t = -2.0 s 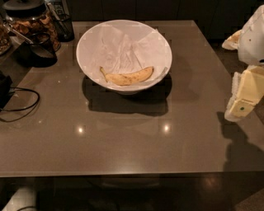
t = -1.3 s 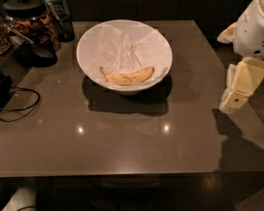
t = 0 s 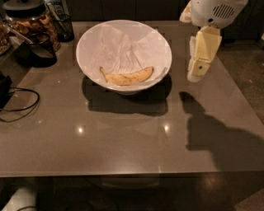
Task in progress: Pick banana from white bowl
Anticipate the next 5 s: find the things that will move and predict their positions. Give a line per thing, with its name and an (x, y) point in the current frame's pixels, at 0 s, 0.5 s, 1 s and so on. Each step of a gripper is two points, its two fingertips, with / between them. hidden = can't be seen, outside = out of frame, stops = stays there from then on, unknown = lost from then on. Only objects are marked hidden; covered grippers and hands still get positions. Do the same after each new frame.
robot gripper: (193, 79)/(181, 19) (180, 72)/(169, 18) (169, 66)/(157, 17) (158, 62)/(147, 18) (148, 63)/(139, 26) (147, 68)/(138, 31) (145, 72)/(136, 38) (143, 76)/(133, 44) (141, 80)/(131, 50) (140, 83)/(130, 56) (139, 83)/(129, 58)

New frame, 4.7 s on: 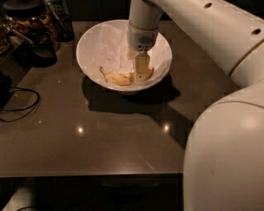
yellow banana: (127, 77) (127, 77) (127, 77) (127, 77) (127, 77) (127, 77) (127, 77) (128, 75) (129, 69) (127, 60) (127, 59)
robot gripper: (139, 83)/(129, 57) (138, 84)/(128, 59) (138, 84)/(127, 61) (137, 84)/(127, 64) (137, 85)/(126, 68) (135, 84)/(129, 73) (134, 82)/(130, 73) (135, 82)/(130, 72) (136, 77)/(132, 67) (134, 69)/(130, 59) (135, 68)/(130, 58)

